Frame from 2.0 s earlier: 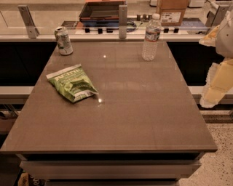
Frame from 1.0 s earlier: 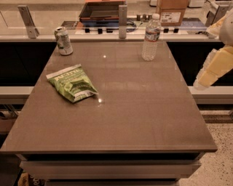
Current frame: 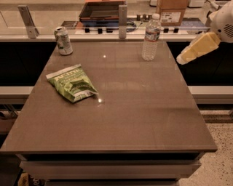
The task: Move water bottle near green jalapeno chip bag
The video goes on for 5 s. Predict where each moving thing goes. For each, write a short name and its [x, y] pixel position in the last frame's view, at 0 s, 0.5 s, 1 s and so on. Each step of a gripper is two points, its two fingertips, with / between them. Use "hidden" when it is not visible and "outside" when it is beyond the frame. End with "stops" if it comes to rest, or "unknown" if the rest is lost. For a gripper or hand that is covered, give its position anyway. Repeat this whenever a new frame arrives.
robot gripper with yellow fingers: [179, 61]/[210, 17] [173, 55]/[207, 18] [169, 52]/[205, 19] [163, 44]/[199, 15] [156, 40]/[191, 15] [149, 37]/[182, 15] [142, 33]/[173, 16] [137, 34]/[166, 19] [136, 36]/[160, 23] [137, 35]/[151, 27] [139, 33]/[145, 28]

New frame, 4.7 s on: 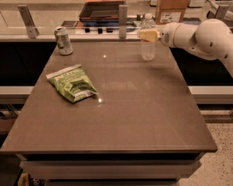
clear plastic water bottle: [148, 38] [147, 38] [146, 38] [145, 36] [146, 32] [147, 28] [145, 31] [141, 36] [135, 43] [129, 51] [124, 58]
robot gripper with yellow fingers: [139, 34]/[146, 28] [139, 33]/[144, 28] [139, 33]/[143, 28] [138, 30]/[142, 25] [139, 26]/[142, 22] [141, 22]/[144, 18] [138, 24]/[142, 19] [133, 30]/[137, 24] [127, 38]/[131, 31] [121, 46]/[126, 39] [115, 54]/[120, 46]

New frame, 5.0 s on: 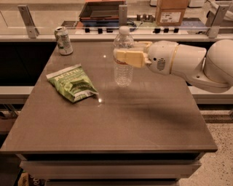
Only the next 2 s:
clear plastic water bottle: [124, 58] [120, 68] [119, 71] stops
robot gripper with yellow fingers: [115, 54]/[120, 46] [111, 64]/[116, 56] [110, 68]/[115, 60] stops

